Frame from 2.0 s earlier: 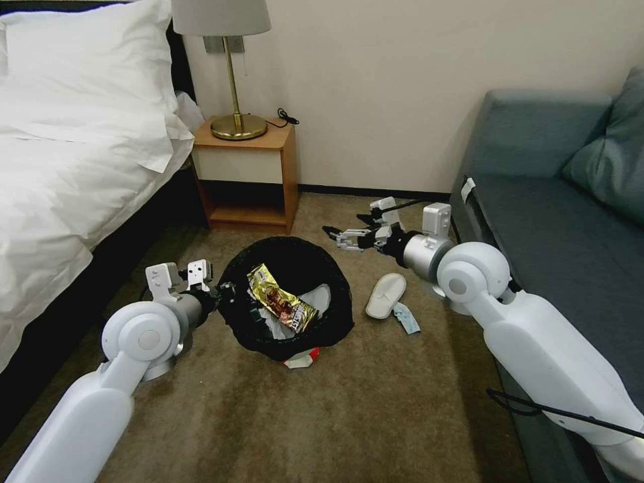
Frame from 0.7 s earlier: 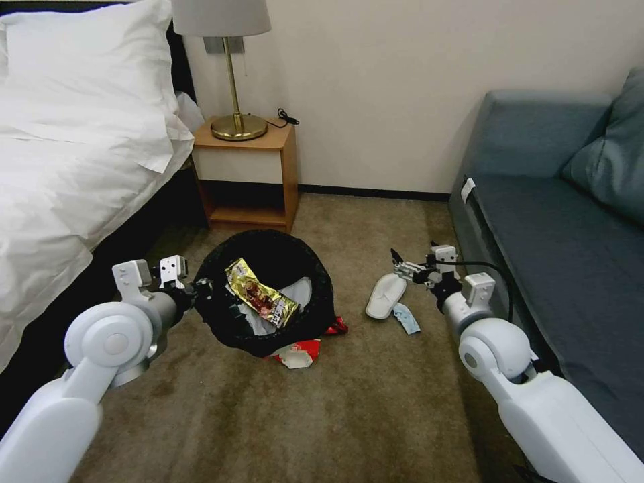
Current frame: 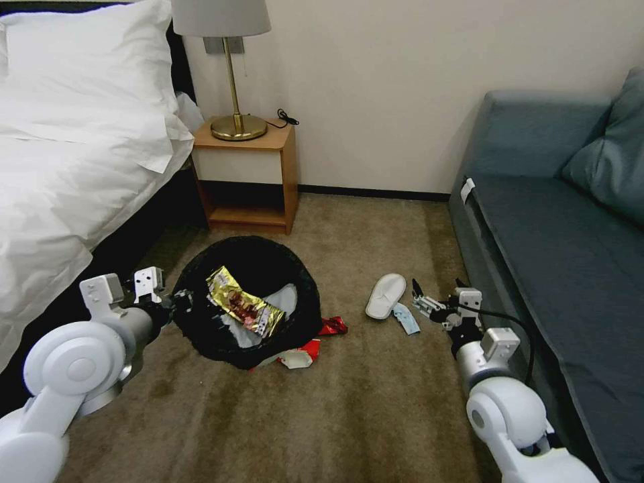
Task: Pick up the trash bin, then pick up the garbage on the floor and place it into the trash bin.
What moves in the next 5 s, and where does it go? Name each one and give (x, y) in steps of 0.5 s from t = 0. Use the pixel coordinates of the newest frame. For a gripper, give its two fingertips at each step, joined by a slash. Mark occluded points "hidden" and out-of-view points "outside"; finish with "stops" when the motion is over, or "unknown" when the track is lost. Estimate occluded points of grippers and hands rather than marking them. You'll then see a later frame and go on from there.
trash bin with black liner: (248, 303) (238, 304) (239, 303) (240, 303) (240, 303) (240, 303) (240, 303) (240, 302) (239, 299) (238, 296) (237, 293)
red and white crumpled paper packaging: (297, 352) (297, 352) (297, 352) (297, 352) (302, 353) (311, 353) (322, 353) (337, 353) (341, 360) (341, 368) (342, 377)
crushed red soda can: (329, 326) (329, 326) (329, 326) (329, 326) (333, 326) (342, 326) (353, 327) (367, 326) (371, 332) (373, 339) (374, 347)
robot's left gripper: (194, 292)/(195, 291) (182, 294)/(183, 293) (185, 294)/(186, 293) (184, 292)/(185, 292) (184, 293)/(185, 292) (184, 292)/(185, 292) (183, 292)/(185, 292) (184, 292)/(185, 292) (185, 292)/(186, 292) (187, 293)/(189, 292) (181, 288)/(182, 287)
robot's right gripper: (457, 282)/(414, 281) (458, 288)/(413, 289) (458, 288)/(413, 289) (455, 291)/(410, 292) (453, 293)/(408, 294) (449, 294)/(404, 297) (445, 296)/(401, 298) (442, 298)/(398, 301) (440, 300)/(396, 303) (440, 301)/(396, 304) (428, 303)/(391, 312)

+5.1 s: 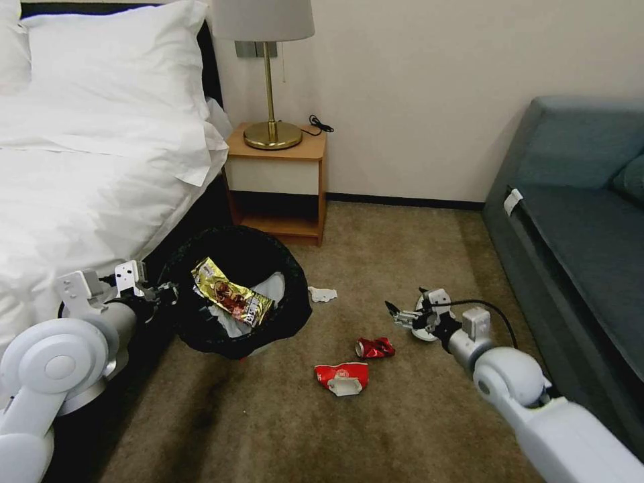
trash bin with black liner: (236, 293) (234, 290) (237, 292) (244, 298) (252, 305) (256, 307) (258, 306) stops
red and white crumpled paper packaging: (342, 378) (342, 378) (342, 378) (342, 378) (342, 378) (342, 378) (342, 378) (342, 378) (340, 374) (349, 360) (366, 320)
robot's left gripper: (180, 285)/(181, 285) (175, 282)/(176, 282) (180, 283)/(181, 283) (183, 287)/(184, 286) (195, 291)/(197, 291) (199, 293)/(201, 292) (201, 290)/(202, 290) (208, 288)/(209, 287) (208, 287)/(210, 287) (208, 285)/(209, 284) (203, 284)/(204, 284)
robot's right gripper: (424, 294)/(389, 305) (404, 301)/(376, 317) (374, 308)/(355, 327) (359, 328)/(342, 348) (355, 347)/(341, 370) (347, 361)/(334, 386) (347, 366)/(334, 391) (349, 369)/(340, 386) (346, 375)/(343, 379) (352, 364)/(352, 364) (376, 345)/(376, 345)

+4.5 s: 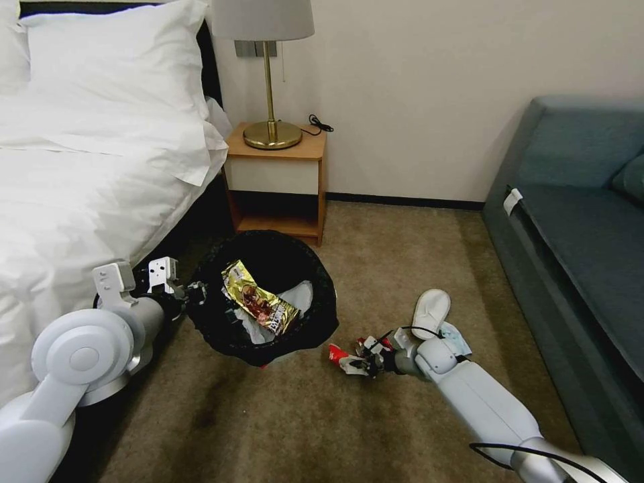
trash bin with black liner: (264, 299) (263, 303) (261, 307) (262, 311) (268, 315) (274, 319) (275, 319) (276, 318) (276, 317) stops
red and white crumpled paper packaging: (349, 360) (366, 320) (384, 280) (390, 245) (352, 234) (315, 222) (277, 250) (258, 277) (252, 304) (255, 315) (259, 326)
robot's left gripper: (208, 285)/(209, 284) (203, 284)/(204, 284) (207, 291)/(208, 290) (210, 296)/(211, 296) (218, 301)/(219, 300) (223, 303)/(224, 303) (226, 303)/(227, 303) (226, 302)/(227, 301) (226, 300)/(227, 300) (224, 299)/(225, 299) (221, 298)/(222, 297)
robot's right gripper: (352, 364)/(352, 364) (376, 345)/(376, 345) (397, 302)/(397, 302) (395, 243)/(395, 243) (360, 213)/(360, 214) (321, 227)/(321, 227) (279, 257)/(279, 257) (264, 282)/(263, 282) (265, 276)/(253, 291) (293, 243)/(266, 272) (338, 223)/(307, 246)

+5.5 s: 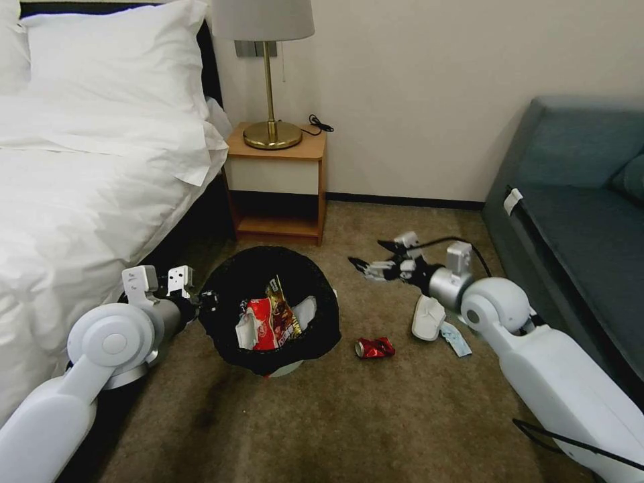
robot's right gripper: (379, 242)/(349, 258) (403, 286)/(376, 300) (406, 315)/(380, 327) (407, 336)/(382, 346) (382, 343)/(357, 352) (368, 346)/(342, 354) (368, 353)/(342, 360) (367, 352)/(344, 358) (368, 338)/(345, 344) (371, 347)/(347, 354) (365, 348)/(353, 353)

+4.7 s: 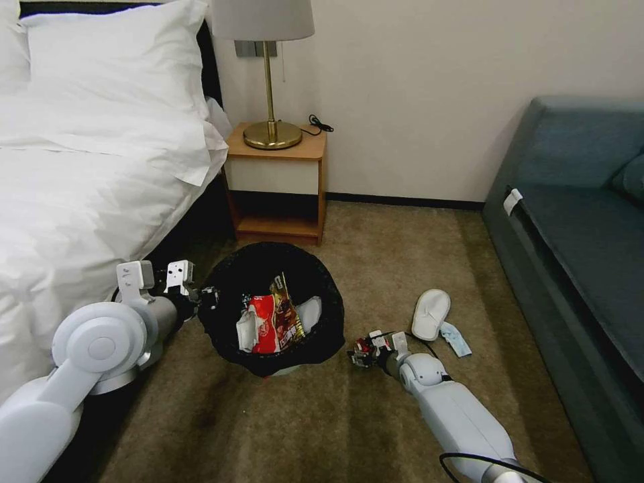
crushed red soda can: (374, 348) (372, 349) (373, 348) (380, 341) (390, 326) (406, 304) (415, 265) (413, 230) (392, 199) (358, 203) (314, 230)
robot's right gripper: (369, 347)/(349, 354) (362, 350)/(356, 352) (361, 352)/(360, 353) (370, 342)/(369, 342) (378, 329)/(377, 329) (396, 305)/(395, 305) (407, 269)/(405, 269) (407, 230)/(405, 230) (384, 199)/(382, 200) (354, 203)/(352, 204) (310, 237)/(309, 239)

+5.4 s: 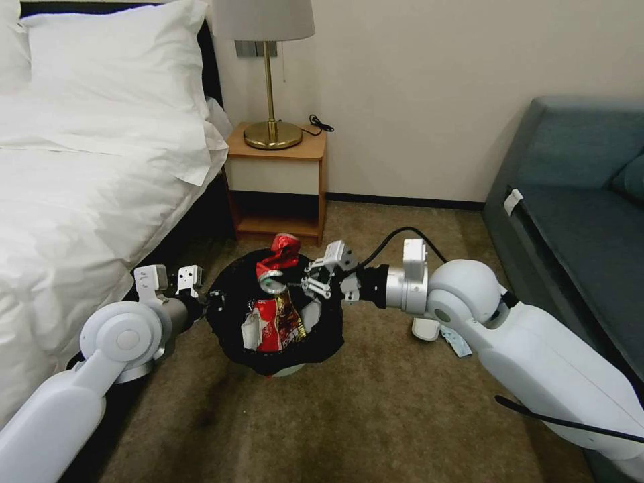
crushed red soda can: (278, 264) (276, 290) (277, 300) (280, 317) (283, 332) (282, 329) (279, 328) stops
robot's right gripper: (277, 275)/(277, 277) (276, 301)/(275, 304) (275, 313)/(275, 315) (281, 304)/(276, 318) (288, 281)/(274, 315) (314, 241)/(288, 271) (362, 226)/(329, 244) (404, 249)/(368, 258) (436, 269)/(397, 274) (458, 267)/(417, 268) (449, 269)/(409, 269)

